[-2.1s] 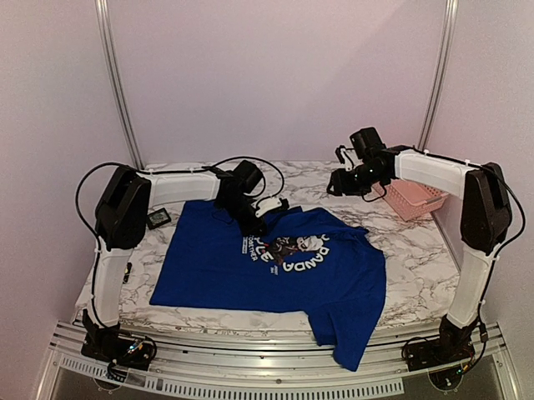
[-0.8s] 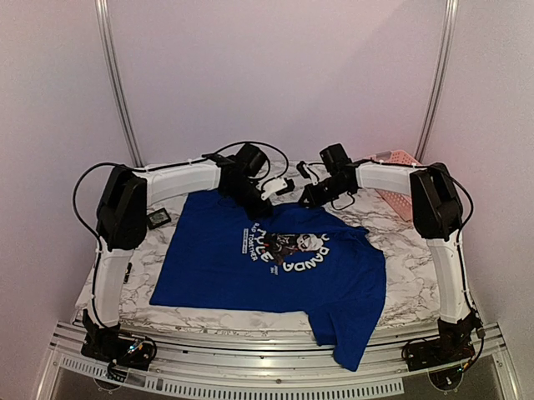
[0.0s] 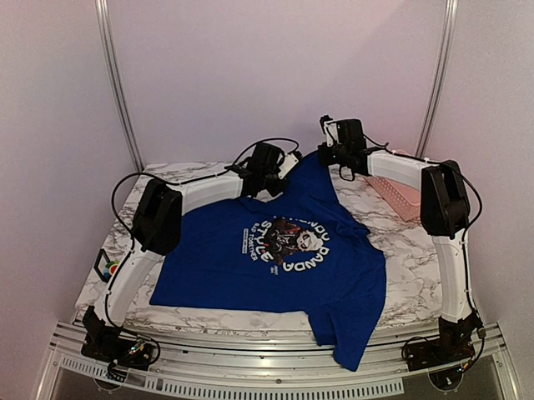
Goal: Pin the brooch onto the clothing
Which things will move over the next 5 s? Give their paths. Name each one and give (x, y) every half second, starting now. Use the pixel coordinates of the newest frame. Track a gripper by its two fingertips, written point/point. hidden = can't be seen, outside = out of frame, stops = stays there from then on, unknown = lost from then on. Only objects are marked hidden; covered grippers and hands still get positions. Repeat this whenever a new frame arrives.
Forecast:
robot's left gripper: (279, 176)/(279, 176) (281, 166)/(281, 166) (277, 166)/(280, 170) (256, 153)/(273, 174) (210, 169)/(220, 183) (197, 200)/(206, 212) (192, 196)/(203, 209) (185, 194)/(197, 208) (171, 194)/(185, 212) (155, 201)/(169, 211) (154, 213)/(167, 221)
robot's right gripper: (322, 149)/(323, 149) (329, 140)/(329, 140) (328, 147)/(329, 147) (324, 142)/(345, 137) (339, 184)/(339, 184) (358, 200)/(358, 200) (360, 184)/(360, 184) (341, 205)/(341, 205) (346, 223)/(347, 223) (342, 218)/(346, 218) (341, 219)/(345, 219)

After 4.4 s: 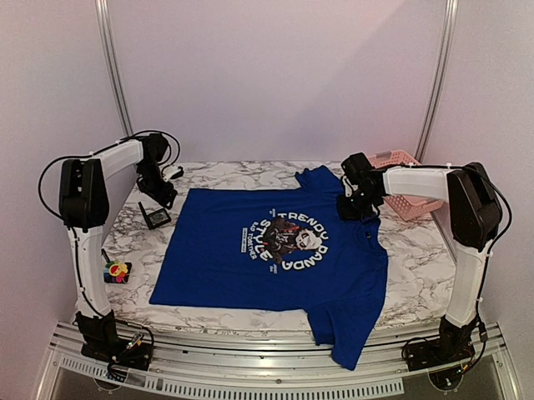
round brooch with white back: (159, 217) (159, 217) (159, 217) (158, 226) (160, 238) (160, 238) (160, 238) (160, 238) (160, 238) (160, 238) (174, 217)
robot's left gripper: (156, 198)/(171, 208) (154, 212)/(167, 220) (156, 216)/(167, 222) (158, 222)/(165, 225) (158, 220)/(166, 225) (152, 236)/(163, 244) (154, 235)/(166, 243) (155, 235)/(166, 243) (157, 237)/(165, 244) (157, 236)/(164, 242) (165, 213)/(172, 219)
robot's right gripper: (342, 217)/(346, 217) (341, 219)/(345, 219) (339, 220)/(343, 220) (337, 215)/(342, 215) (337, 215)/(342, 215) (335, 216)/(340, 216) (335, 217)/(340, 217) (335, 218)/(340, 217) (335, 218)/(340, 217) (335, 219)/(341, 218) (328, 210)/(335, 209)

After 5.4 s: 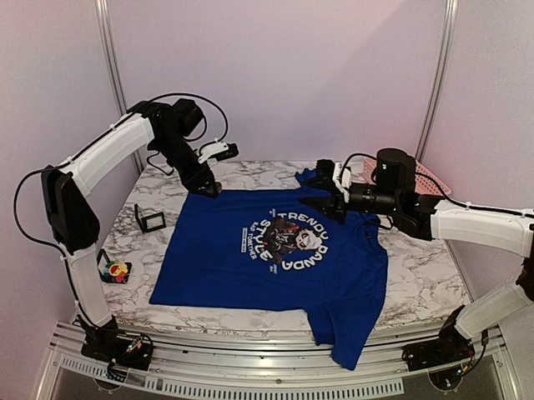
round brooch with white back: (214, 189) (265, 216) (267, 221) (268, 224) (264, 225) (269, 207) (289, 189) (310, 178) (312, 177) (309, 179) (311, 169)
robot's left gripper: (212, 189)/(216, 197) (263, 214)/(260, 227) (268, 220)/(264, 233) (268, 222)/(264, 235) (267, 224)/(261, 242) (231, 176)/(225, 213) (209, 209)/(206, 255) (284, 198)/(288, 229) (303, 181)/(304, 190) (301, 181)/(301, 181) (296, 179)/(296, 179)
robot's right gripper: (299, 198)/(303, 182) (274, 216)/(271, 197) (280, 226)/(275, 212) (272, 228)/(268, 219) (268, 226)/(267, 225) (271, 210)/(271, 209) (290, 202)/(290, 202) (315, 184)/(315, 183) (316, 186)/(316, 186) (315, 185)/(313, 181) (322, 193)/(319, 177)

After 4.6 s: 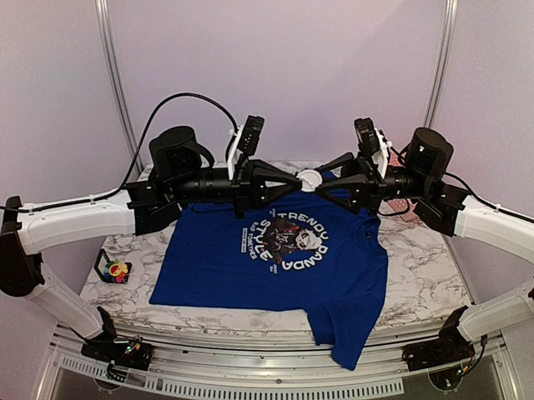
round brooch with white back: (309, 180) (312, 165) (314, 150) (317, 140) (317, 137) (313, 143) (307, 168) (302, 193) (297, 203) (295, 185) (296, 176)
robot's left gripper: (300, 183)/(300, 183) (296, 175)/(296, 175) (305, 150)/(305, 150) (310, 146)/(310, 146) (310, 144)/(313, 149) (283, 162)/(287, 205) (286, 190)/(289, 209) (291, 197)/(293, 208) (296, 208)/(296, 209) (292, 182)/(292, 182) (292, 174)/(292, 174)
robot's right gripper: (316, 190)/(311, 175) (319, 191)/(318, 179) (319, 162)/(319, 151) (317, 153)/(317, 149) (316, 151)/(316, 150) (323, 150)/(323, 150) (309, 204)/(309, 203) (306, 212)/(306, 211) (304, 213)/(304, 212) (308, 210)/(308, 192) (303, 186)/(301, 172)

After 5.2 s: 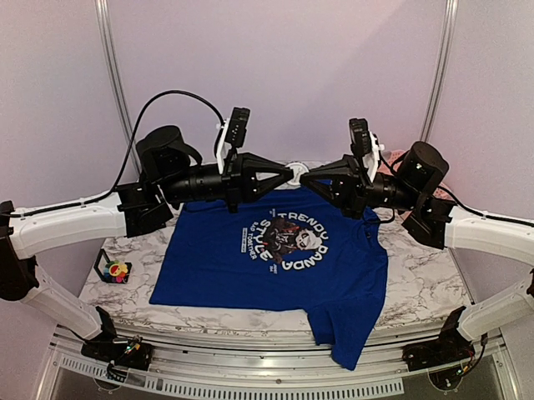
round brooch with white back: (297, 173) (297, 177) (297, 180) (296, 184) (296, 184) (296, 184) (294, 185) (295, 186) (295, 188) (295, 190) (309, 204)
robot's left gripper: (293, 172)/(293, 173) (287, 178)/(289, 186) (286, 191)/(286, 194) (288, 187)/(288, 187) (288, 185)/(288, 185) (288, 187)/(288, 187) (286, 188)/(286, 188) (285, 187)/(285, 187) (286, 191)/(286, 191) (286, 192)/(286, 192) (258, 228)/(262, 249)
robot's right gripper: (300, 178)/(300, 177) (297, 181)/(297, 180) (299, 195)/(299, 195) (299, 203)/(297, 187) (296, 196)/(295, 182) (292, 189)/(292, 187) (287, 190)/(288, 183) (306, 212)/(304, 189) (303, 194)/(303, 183) (298, 189)/(298, 188) (322, 210)/(322, 210)

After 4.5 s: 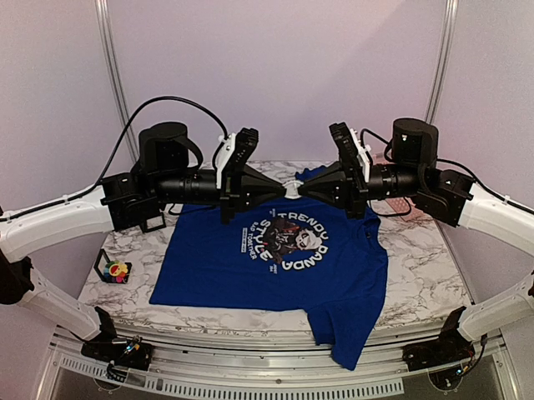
blue printed T-shirt: (279, 254) (276, 254) (274, 254) (272, 254) (272, 254) (272, 254) (274, 257) (275, 260) (273, 262) stops
round brooch with white back: (294, 189) (308, 203) (322, 218) (337, 232) (338, 232) (339, 232) (340, 232) (341, 233) (339, 231) (333, 229) (328, 229)
robot's left gripper: (286, 192)/(286, 192) (262, 223)/(266, 245) (223, 265)/(220, 286) (223, 262)/(219, 285) (311, 248)/(315, 272) (308, 255)/(318, 276) (315, 263)/(316, 264) (322, 253)/(322, 253) (325, 236)/(325, 236) (301, 238)/(302, 244) (303, 242)/(300, 254)
robot's right gripper: (298, 188)/(298, 188) (320, 206)/(320, 205) (338, 229)/(338, 228) (340, 233)/(340, 233) (343, 229)/(343, 229) (343, 233)/(343, 232) (342, 233)/(343, 232) (343, 232)/(343, 232) (344, 232)/(345, 232) (335, 229)/(335, 228) (330, 231)/(331, 231)

